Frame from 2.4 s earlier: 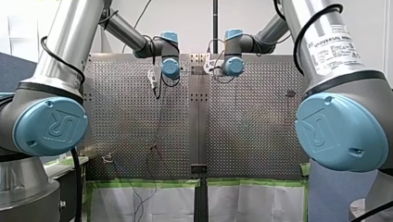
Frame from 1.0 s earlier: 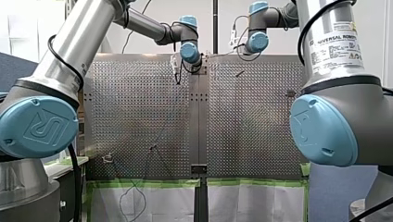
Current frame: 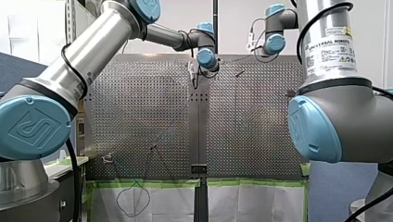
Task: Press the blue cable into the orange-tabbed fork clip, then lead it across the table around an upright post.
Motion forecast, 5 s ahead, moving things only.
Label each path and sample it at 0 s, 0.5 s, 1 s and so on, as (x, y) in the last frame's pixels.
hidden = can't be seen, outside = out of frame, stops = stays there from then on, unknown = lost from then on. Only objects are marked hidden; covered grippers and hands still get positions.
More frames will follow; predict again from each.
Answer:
blue cable: (161, 135) (163, 134) (165, 134) (166, 133) (167, 133) (168, 132) (171, 131) (176, 129) (181, 125) (187, 121) (192, 118)
robot's left gripper: (216, 67) (221, 67) (224, 69) (223, 75) (222, 76) (220, 80) (220, 83) stops
robot's right gripper: (265, 51) (271, 53) (273, 56) (276, 62) (275, 75) (275, 84) (274, 97) (275, 114) (279, 128) (284, 142) (292, 159)

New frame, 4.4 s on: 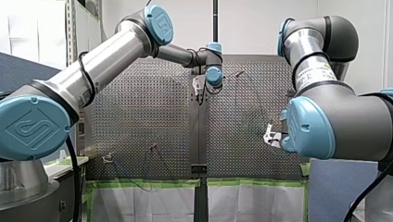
blue cable: (186, 122) (191, 118) (195, 115) (199, 112) stops
robot's left gripper: (218, 83) (217, 83) (217, 83) (215, 84) (220, 83) (223, 83) (225, 79) (232, 80) (232, 75) (237, 73) (239, 72)
robot's right gripper: (282, 140) (290, 155) (296, 172) (295, 188) stops

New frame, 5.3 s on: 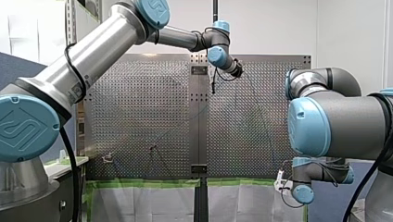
robot's left gripper: (240, 72) (240, 71) (235, 70) (232, 71) (232, 71) (232, 71) (226, 62) (221, 48) (216, 33) (207, 19) (198, 14)

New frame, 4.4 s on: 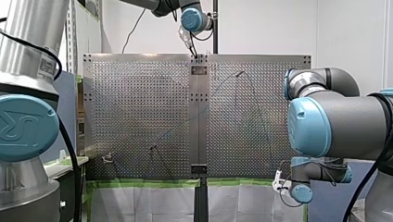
robot's left gripper: (210, 22) (199, 11) (199, 31) (198, 55) (194, 73) (192, 84) (188, 105) (183, 121) (175, 124) (170, 121) (161, 121)

